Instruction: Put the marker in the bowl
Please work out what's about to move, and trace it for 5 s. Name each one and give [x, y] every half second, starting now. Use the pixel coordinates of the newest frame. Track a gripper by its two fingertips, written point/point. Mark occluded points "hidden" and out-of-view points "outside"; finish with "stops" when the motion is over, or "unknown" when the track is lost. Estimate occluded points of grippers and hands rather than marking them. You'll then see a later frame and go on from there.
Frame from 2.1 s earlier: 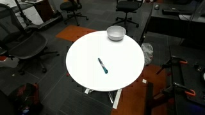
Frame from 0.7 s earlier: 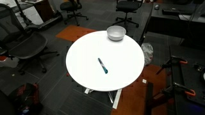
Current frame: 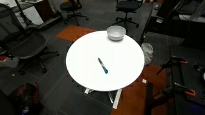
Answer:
gripper: [166, 21]/[156, 28] [153, 34]/[141, 40] [145, 44]/[133, 50] [137, 51]/[124, 56] [128, 55]/[116, 61] [121, 56]/[109, 63] [115, 58]/[104, 64] [113, 60]/[102, 67] [112, 60]/[100, 66] [110, 59]/[99, 64] [109, 58]/[98, 64]

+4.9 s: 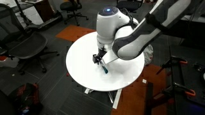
teal marker: [103, 65] [103, 65] [104, 65] [105, 60] [105, 49] [106, 38] [110, 30] [115, 24] [116, 24] [116, 28] [116, 32]
gripper: [109, 58]/[98, 64] [107, 59]/[99, 64] [104, 62]/[101, 63] [103, 60]/[101, 61] [102, 48]/[100, 49] [106, 35]/[103, 36] [110, 25]/[108, 25] [115, 20]/[113, 20] [118, 21]/[116, 20] [120, 24]/[118, 24] [120, 26]/[116, 26]

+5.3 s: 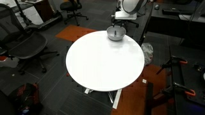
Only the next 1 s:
gripper: [121, 26]/[114, 26] [121, 23]/[111, 23] [123, 19]/[113, 19]

